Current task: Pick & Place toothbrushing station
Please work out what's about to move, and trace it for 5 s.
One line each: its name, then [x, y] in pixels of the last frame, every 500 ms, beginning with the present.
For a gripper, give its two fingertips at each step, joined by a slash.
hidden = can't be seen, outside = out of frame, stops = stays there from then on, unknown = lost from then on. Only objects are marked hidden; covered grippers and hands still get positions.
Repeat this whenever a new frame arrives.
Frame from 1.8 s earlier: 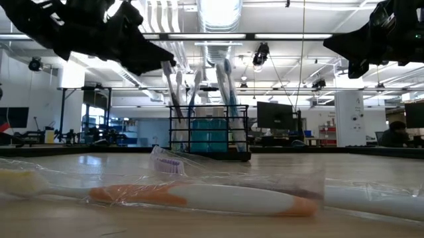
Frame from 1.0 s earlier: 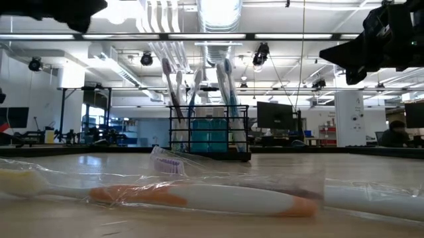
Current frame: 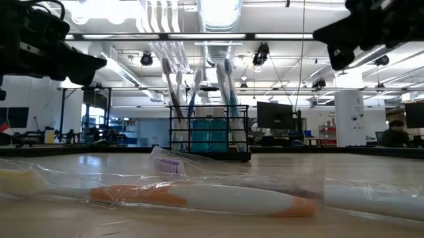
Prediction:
wrapped white toothbrush with purple bristles: [305, 188] [305, 188] [305, 188] [305, 188] [305, 188] [301, 184] [269, 137] [219, 61] [181, 14] [161, 12] [161, 12]
robot's left gripper: [102, 68]/[102, 68] [100, 50]/[99, 50] [98, 48]/[97, 47] [98, 49]/[97, 49] [98, 49]/[97, 49] [98, 50]/[97, 50] [98, 47]/[97, 47] [99, 38]/[98, 37] [96, 19]/[78, 8] [116, 4]/outside outside
robot's right gripper: [313, 35]/[313, 35] [286, 24]/[286, 24] [289, 65]/[289, 65] [302, 70]/[298, 92] [358, 146]/[337, 157] outside/[348, 219] [362, 200]/[360, 199] [274, 85]/[275, 85] [170, 3]/[171, 5] [161, 21]/[162, 21] [160, 16]/[161, 17]

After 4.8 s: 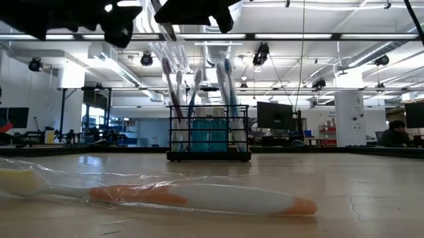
wrapped white toothbrush with purple bristles: [161, 12] [161, 13] [160, 15] [160, 16] [159, 20] [159, 20] [157, 20] [157, 19] hidden hidden [261, 33]
robot's left gripper: [136, 3]/outside outside outside outside outside outside outside outside outside [89, 7]/[87, 6] [87, 17]/[86, 16]
robot's right gripper: [160, 18]/[161, 19] [162, 18]/[162, 19] [162, 19]/[163, 20] [159, 17]/[167, 24] outside/[161, 8] [152, 8]/[159, 16] [151, 7]/[152, 8] [151, 4]/[152, 5] outside outside [260, 40]/[260, 40]

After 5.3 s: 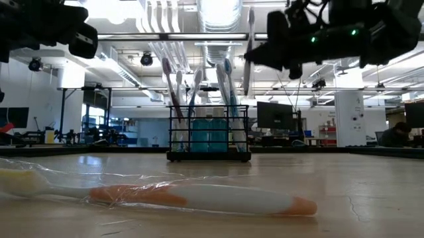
wrapped white toothbrush with purple bristles: [249, 52] [240, 66] [234, 81] [233, 93] [232, 98] [232, 103] stops
robot's left gripper: [87, 17]/[86, 17] [86, 24]/[85, 24] [86, 28]/[85, 28] [86, 29]/[85, 29] [86, 29]/[85, 29] [86, 29]/[85, 29] [86, 29]/[85, 29] [85, 29]/[84, 28] [87, 30]/[87, 30] [90, 27]/[90, 27] [96, 32]/[96, 32]
robot's right gripper: [246, 55]/[246, 55] [234, 69]/[234, 69] [232, 81]/[232, 81] [229, 98]/[230, 98] [226, 92]/[232, 96] [227, 80]/[233, 84] [230, 91]/[232, 92] [231, 69]/[235, 73] [258, 4]/[260, 11] outside [328, 18]/[328, 18]

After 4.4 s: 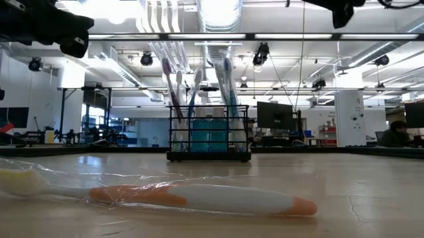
wrapped orange and white toothbrush: [156, 194] [156, 194] [156, 194] [156, 194] [156, 194] [156, 194] [156, 194] [156, 194] [154, 193] [135, 167] [131, 69]
robot's left gripper: [91, 27]/[91, 27] [95, 31]/[95, 31] [97, 34]/[96, 33] stops
robot's right gripper: outside [325, 15]/[325, 15] [334, 28]/[334, 28] [299, 23]/[299, 23] [239, 15]/[239, 15] outside/[131, 6] [134, 87]/[161, 107] [160, 153]/[185, 155] [194, 213]/[207, 200] [194, 193]/[194, 193] [151, 87]/[152, 88]

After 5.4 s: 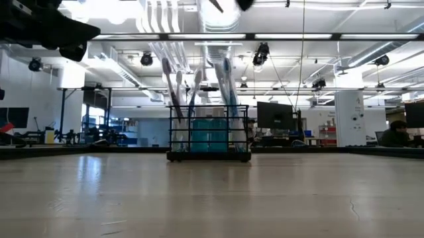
wrapped orange and white toothbrush: [212, 2] [279, 5] [322, 8] [344, 12] [336, 12] [320, 5] [246, 3] [223, 5] [217, 6] [203, 6] [185, 7]
robot's left gripper: [98, 36]/[97, 36] [98, 26]/[98, 26] [104, 26]/[103, 26] [108, 34]/[108, 34] [126, 21]/[126, 21] outside outside outside outside outside outside
robot's right gripper: outside outside [316, 2]/[315, 3] [343, 13]/[342, 14] [339, 20]/[339, 21] outside outside outside outside outside/[213, 1] outside

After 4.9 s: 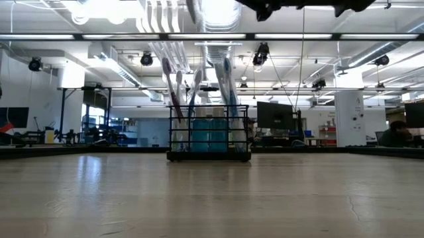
wrapped orange and white toothbrush: [190, 5] [164, 12] [137, 19] [111, 26] [110, 27] [129, 37] [148, 46] [163, 57] [174, 72] [183, 86] [185, 97]
robot's left gripper: outside outside [116, 12]/[115, 11] [112, 21]/[111, 20] [110, 22]/[109, 21] [124, 29]/[123, 28] [144, 40]/[144, 39] [168, 40]/[167, 39] [179, 50]/[179, 49] [185, 72]/[185, 71] [188, 90]/[188, 90]
robot's right gripper: outside outside outside [327, 5]/[327, 5] [327, 6]/[327, 6] [327, 6]/[327, 6] [326, 9]/[326, 9] stops

